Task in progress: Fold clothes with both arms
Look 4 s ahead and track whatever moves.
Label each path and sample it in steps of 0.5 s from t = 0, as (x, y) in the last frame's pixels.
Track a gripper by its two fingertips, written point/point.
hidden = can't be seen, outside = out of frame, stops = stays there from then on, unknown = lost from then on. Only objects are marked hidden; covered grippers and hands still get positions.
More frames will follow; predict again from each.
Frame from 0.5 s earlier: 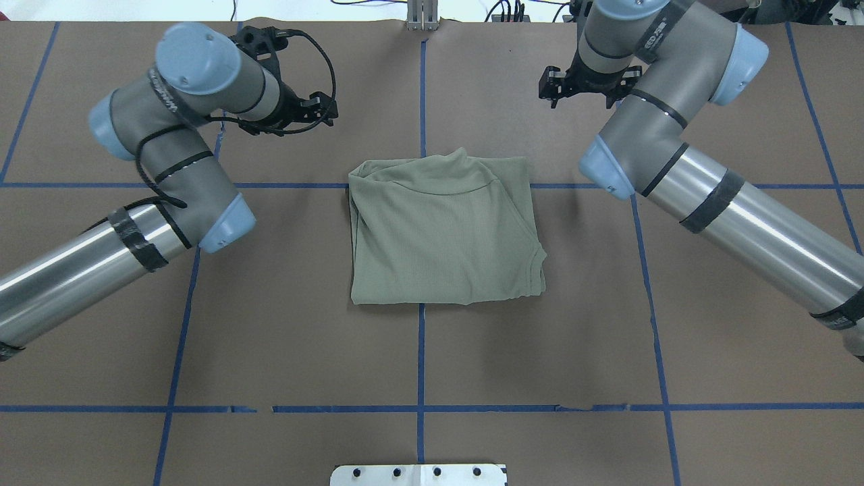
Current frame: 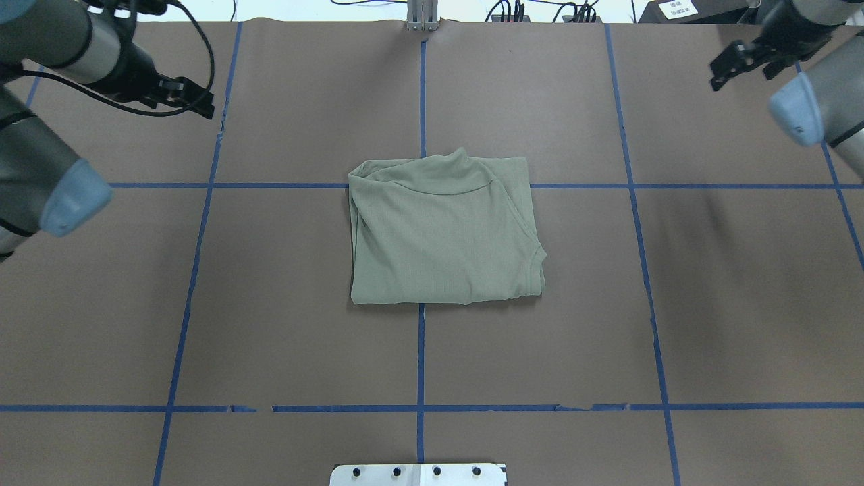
robot's left gripper: (156, 103)/(207, 114) outside/(12, 134) outside outside stops
robot's right gripper: (718, 89)/(767, 78) outside outside outside outside outside stops

